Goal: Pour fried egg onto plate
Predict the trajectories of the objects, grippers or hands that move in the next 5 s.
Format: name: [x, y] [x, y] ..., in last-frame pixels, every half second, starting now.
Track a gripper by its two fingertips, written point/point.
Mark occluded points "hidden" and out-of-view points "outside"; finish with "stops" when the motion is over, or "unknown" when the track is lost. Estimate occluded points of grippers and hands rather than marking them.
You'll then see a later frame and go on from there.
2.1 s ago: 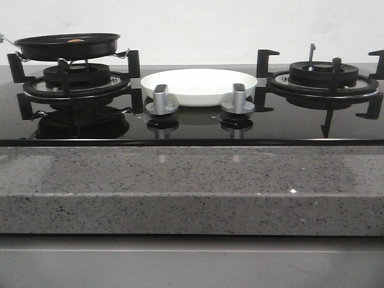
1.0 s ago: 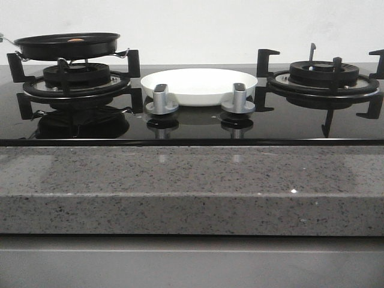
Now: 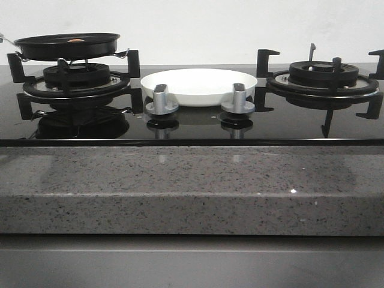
white plate: [199, 87] [199, 87] [199, 87] [199, 87] [199, 87] [199, 87] [199, 87] [197, 87] [197, 66] [203, 15] [202, 35]
robot's right gripper: outside outside outside outside [268, 24]/[296, 37] [258, 48]/[286, 52] [253, 69]/[275, 72] [244, 78]/[259, 82] [249, 80]/[251, 80] outside [282, 32]/[284, 32]

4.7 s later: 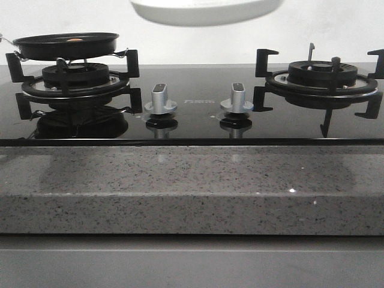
white plate: [206, 5] [199, 51] [194, 80] stops
robot's right gripper: outside [279, 52]/[281, 52] [263, 65]/[265, 66] stops

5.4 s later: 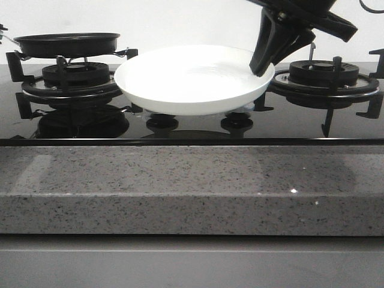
black frying pan: [66, 46] [70, 34] [77, 8] hidden [173, 0] [170, 0] [121, 2] [74, 20] [72, 38] [73, 44] [73, 44]

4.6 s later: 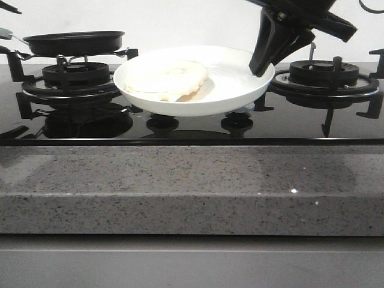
white plate: [194, 81] [194, 81] [194, 81] [194, 81] [194, 81] [193, 46] [191, 13] [194, 64] [195, 84] stops
fried egg: [167, 82] [167, 82] [167, 82] [167, 82] [167, 81] [165, 45] [164, 10] [172, 64] [173, 80] stops
robot's right gripper: [262, 65]/[264, 65] [262, 65]/[264, 65] [262, 65]/[264, 65] [262, 65]/[264, 65] [262, 65]/[264, 65] [262, 64]/[264, 64] outside/[259, 0] [252, 57]/[253, 57] [246, 62]/[259, 67] [253, 2]/[269, 7] outside

